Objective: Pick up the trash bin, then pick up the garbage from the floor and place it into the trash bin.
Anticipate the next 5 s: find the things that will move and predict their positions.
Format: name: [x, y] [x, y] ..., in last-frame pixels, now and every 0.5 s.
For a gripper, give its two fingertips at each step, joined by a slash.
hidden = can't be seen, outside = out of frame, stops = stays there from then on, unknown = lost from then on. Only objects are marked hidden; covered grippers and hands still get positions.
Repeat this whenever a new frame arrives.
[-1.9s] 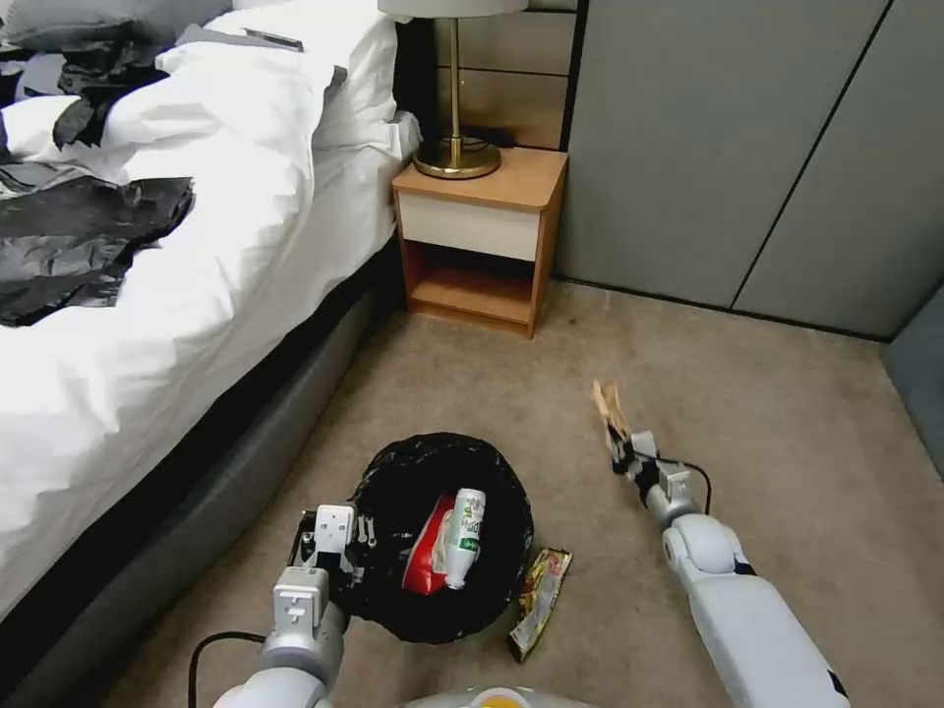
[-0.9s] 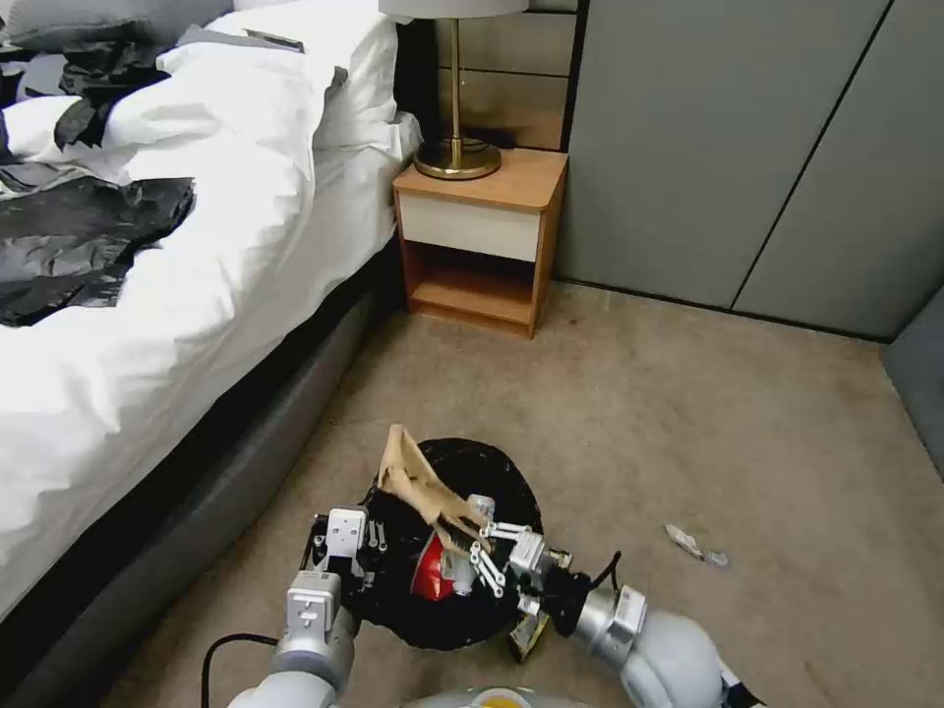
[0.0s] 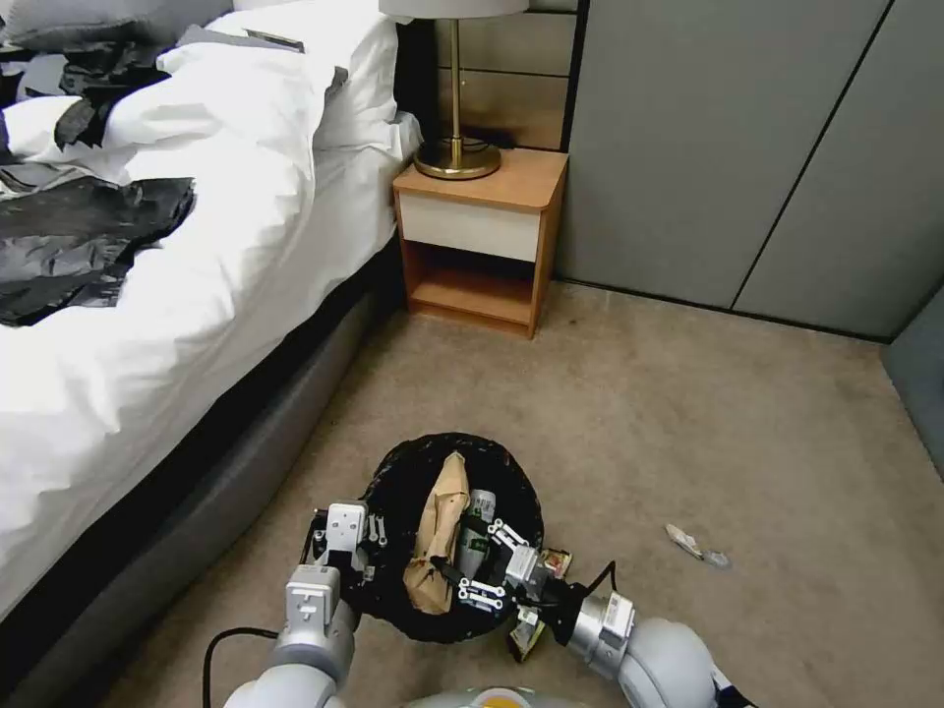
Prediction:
black-lined trash bin: [450, 537] [454, 540] [457, 540] [454, 538] [448, 526] [446, 523] [452, 532] [461, 548] [461, 545] [451, 526] [446, 516]
crumpled brown paper bag: [437, 534] [445, 535] [467, 534] [459, 543] [460, 559] [457, 569] [456, 539] [447, 526] [447, 528] stops
white bottle with green label: [475, 537] [477, 540] [481, 540] [482, 538] hidden [468, 520] [475, 534] [482, 550] [478, 544] [465, 521] [460, 510]
red packet: hidden hidden [444, 554] [444, 549] [439, 533] [437, 525] hidden [447, 568] [440, 554] [430, 531] [423, 518]
robot's left gripper: [373, 489]/[374, 489] [376, 492]/[376, 492] [379, 492]/[379, 492] [379, 489]/[379, 489] [372, 480]/[373, 480] [363, 466]/[364, 466] [371, 477]/[371, 477] [386, 499]/[387, 499] [387, 495]/[388, 495] [375, 474]/[376, 474] [366, 465]/[366, 465]
robot's right gripper: [452, 519]/[430, 557] [473, 476]/[432, 543] [508, 471]/[462, 519] [503, 501]/[452, 534] [511, 508]/[457, 541] [523, 530]/[468, 566] [523, 479]/[469, 516] [505, 460]/[450, 496] [496, 494]/[444, 530] [509, 508]/[459, 547] [522, 494]/[473, 535]

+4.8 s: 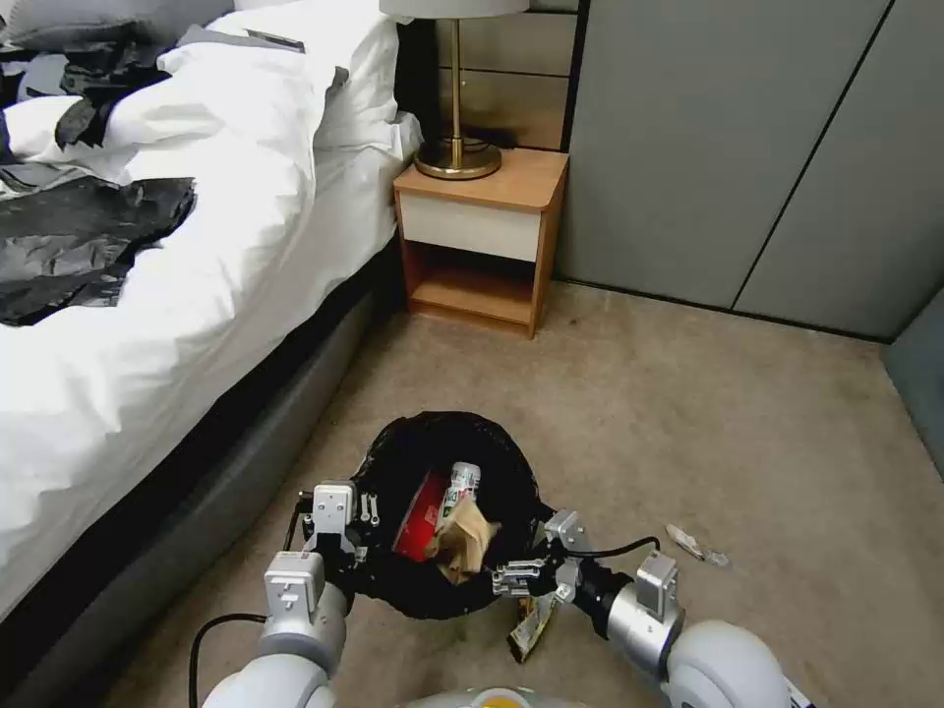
crumpled brown paper bag: [463, 537] [440, 518] [428, 511] [423, 511] [419, 509] [415, 506] [414, 507] [417, 512] [420, 516] stops
white bottle with green label: [457, 507] [465, 513] [464, 517] [458, 516] [454, 513] [449, 510] [449, 512] [454, 517] [457, 521] stops
robot's left gripper: [367, 466]/[367, 466] [367, 473]/[368, 473] [364, 475]/[365, 476] [360, 477]/[361, 477] [355, 472]/[356, 472] [350, 469]/[350, 469] [349, 473]/[350, 473] [353, 477]/[354, 477] [357, 480]/[358, 480] stops
robot's right gripper: [519, 503]/[470, 544] [521, 464]/[470, 509] [524, 448]/[470, 498] [538, 440]/[479, 492] [675, 379]/[594, 403] [732, 410]/[658, 422] [734, 445]/[675, 465] [719, 498]/[675, 529] [703, 524]/[662, 554] [710, 530]/[668, 555] [698, 530]/[663, 550]

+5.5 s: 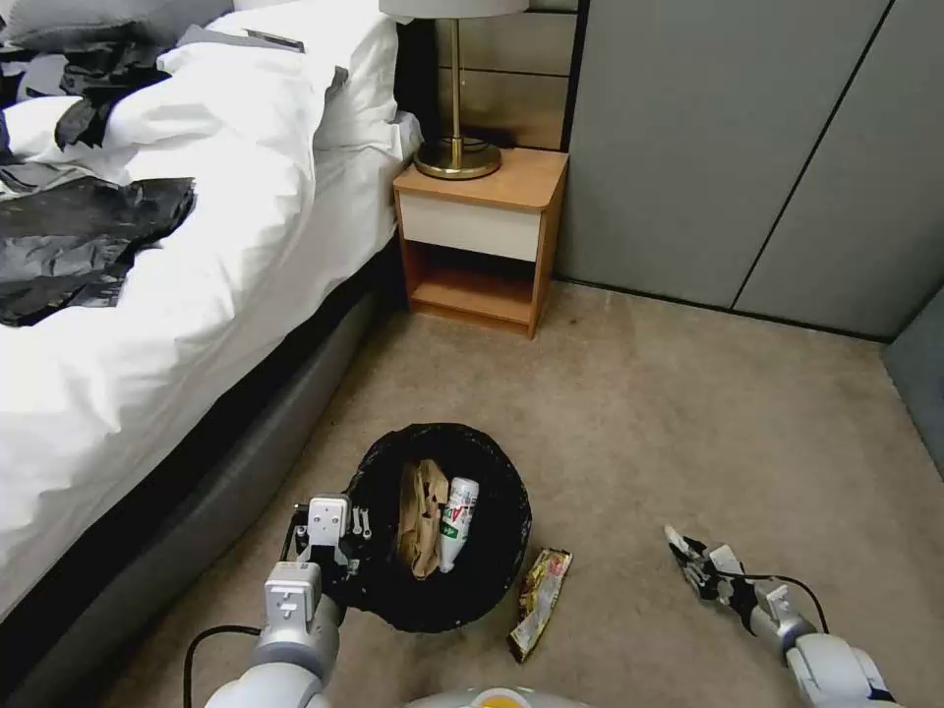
black-lined trash bin: [438, 528] [441, 528] [444, 534] [454, 546] [463, 550] [464, 551] [463, 550] [453, 544] [443, 538] [435, 532] [435, 531]
crumpled brown paper bag: [422, 518] [423, 519] [426, 524] [437, 534] [440, 543] [444, 541] [445, 539] [436, 533] [426, 528] [419, 523] [419, 521]
small white plastic wrapper: [689, 549] [690, 543] [624, 434] [474, 451] [443, 488] [447, 510] [450, 531] [448, 546] [446, 560] [444, 572] [444, 571]
silver and gold snack wrapper: [540, 602] [540, 602] [540, 602] [540, 602] [540, 602] [540, 602] [540, 602] [541, 602] [542, 603] [551, 606] [590, 621]
white bottle with green label: [459, 522] [460, 524] [462, 530] [472, 541] [478, 549] [480, 548] [479, 546] [471, 540] [462, 533] [456, 528] [456, 527]
robot's left gripper: [358, 481]/[358, 481] [360, 482]/[360, 482] [364, 487]/[364, 487] [376, 496]/[376, 496] [384, 499]/[384, 499] [385, 500]/[386, 500] [383, 498]/[383, 499] [363, 489]/[364, 489] [352, 485]/[353, 485] stops
robot's right gripper: [686, 540]/[674, 547] [683, 539]/[683, 539] [610, 430]/[610, 430] [464, 457]/[464, 457] [436, 492]/[435, 492] [447, 491]/[422, 524] [477, 456]/[428, 522] [673, 368]/[591, 401] [728, 421]/[650, 438] [711, 425]/[636, 442] [701, 423]/[628, 443]

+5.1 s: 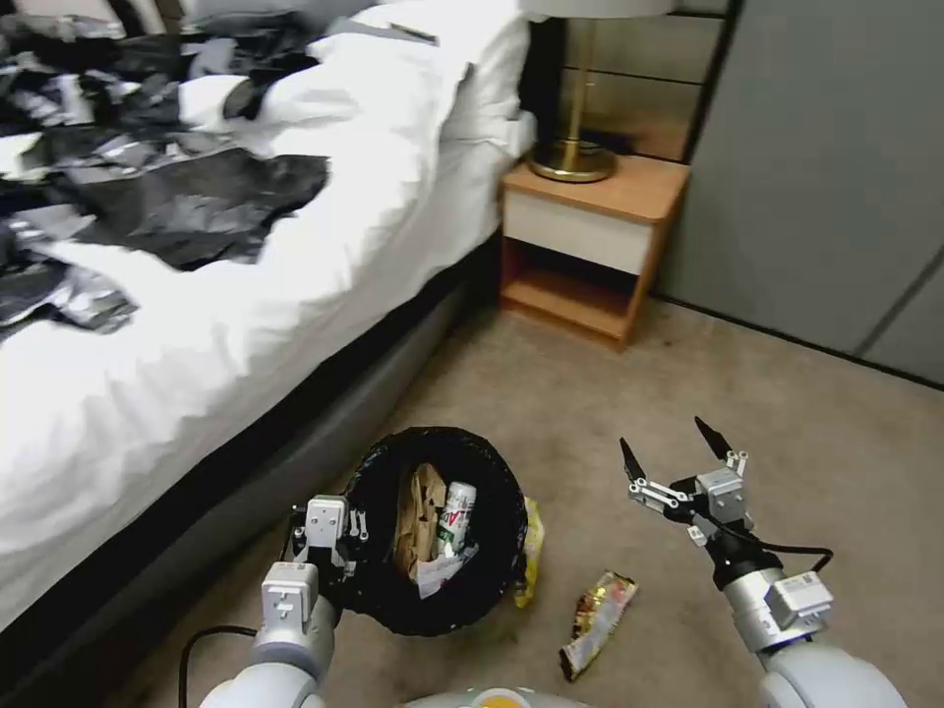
silver and gold snack wrapper: [597, 624] [671, 665] [679, 659] [674, 640] [670, 625] stops
yellow snack wrapper: [525, 552] [600, 569] [611, 561] [608, 547] [606, 535] stops
robot's right gripper: [699, 423]/[626, 443] [684, 402]/[611, 425] [686, 402]/[613, 424] [683, 397]/[610, 420] [684, 393]/[613, 414] [671, 466]/[610, 480] [697, 568]/[639, 579] [712, 615]/[652, 627] [717, 622]/[657, 631] [723, 638]/[663, 633] [704, 624]/[649, 613]

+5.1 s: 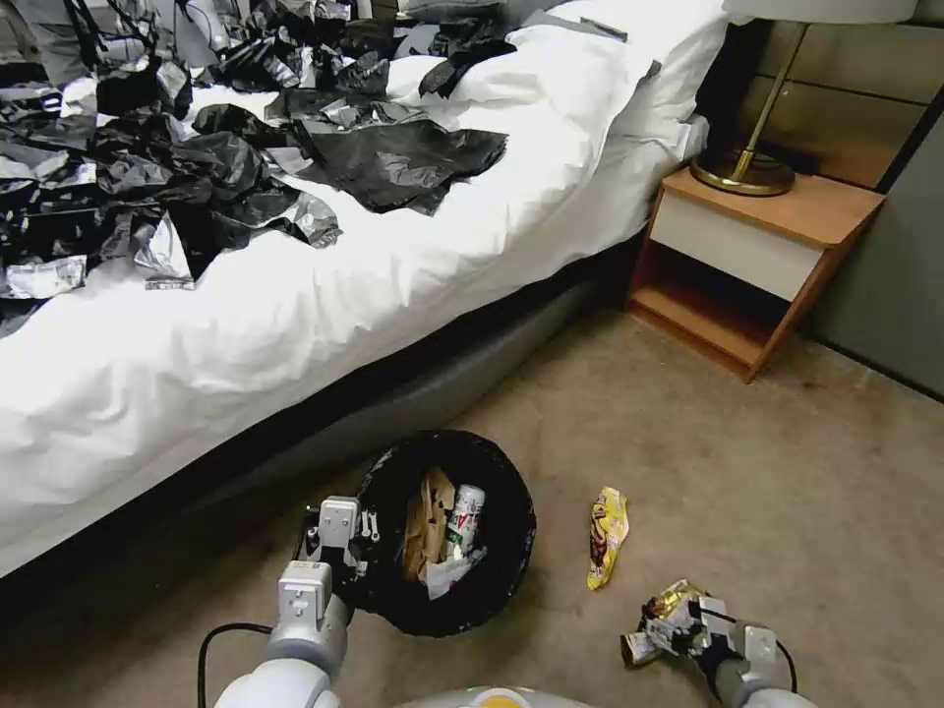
black-lined trash bin: [445, 532] [446, 535] [446, 538] [448, 540] [452, 542] [456, 544] [459, 545] [461, 545] [464, 546] [456, 542] [451, 537]
crumpled brown paper bag: [426, 525] [427, 527] [428, 529] [430, 532] [433, 534] [435, 537] [439, 538] [443, 538] [448, 537] [441, 533] [436, 530]
small white plastic wrapper: [453, 572] [454, 575] [455, 578] [456, 580] [458, 582] [460, 585] [462, 586] [465, 586] [468, 587] [461, 584] [456, 579]
silver and gold snack wrapper: [664, 622] [663, 610] [662, 597] [646, 581] [575, 551] [504, 521] [469, 517] [460, 531] [450, 544] [441, 544] [437, 539]
white bottle with green label: [463, 530] [464, 532] [464, 534] [465, 536] [469, 538] [473, 540] [476, 542] [478, 542] [480, 543] [473, 539] [468, 534]
robot's left gripper: [366, 485]/[367, 485] [367, 486]/[367, 486] [368, 490]/[368, 490] [368, 491]/[369, 491] [374, 496]/[374, 496] [380, 495]/[380, 495] [381, 494]/[382, 494] [383, 490]/[384, 490] [386, 493]/[387, 493] [378, 493]/[378, 494] [372, 488]/[373, 488]
robot's right gripper: [698, 619]/[645, 608] [682, 607]/[655, 602] [672, 593]/[671, 593] [662, 503]/[662, 503] [577, 352]/[577, 352] [482, 447]/[482, 448] [461, 498]/[461, 499] [470, 510]/[450, 540] [512, 446]/[467, 505] [635, 346]/[558, 374] [663, 392]/[590, 405]

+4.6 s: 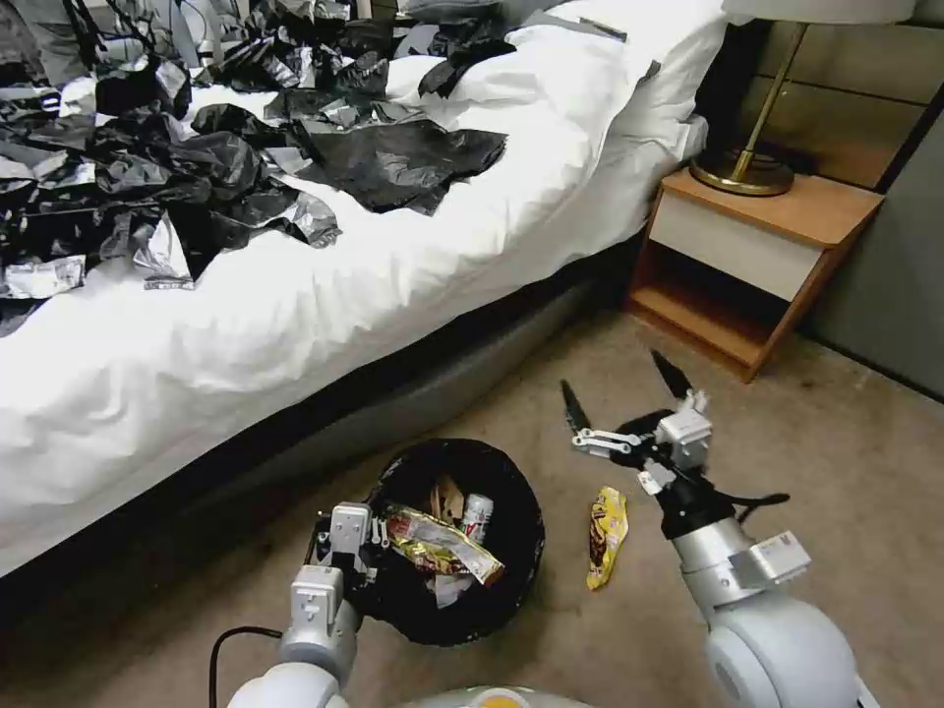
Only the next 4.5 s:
yellow snack wrapper: [606, 535] [606, 535] [606, 535] [606, 535] [606, 535] [603, 529] [603, 516] [611, 509] [586, 397] [485, 448]
robot's right gripper: [649, 356]/[572, 379] [662, 396]/[591, 407] [626, 455]/[569, 463] [616, 543]/[567, 551] [637, 547]/[587, 554] [622, 539]/[581, 544] [615, 538]/[597, 540] [612, 523]/[612, 523] [574, 399]/[574, 399] [468, 464]/[467, 465]

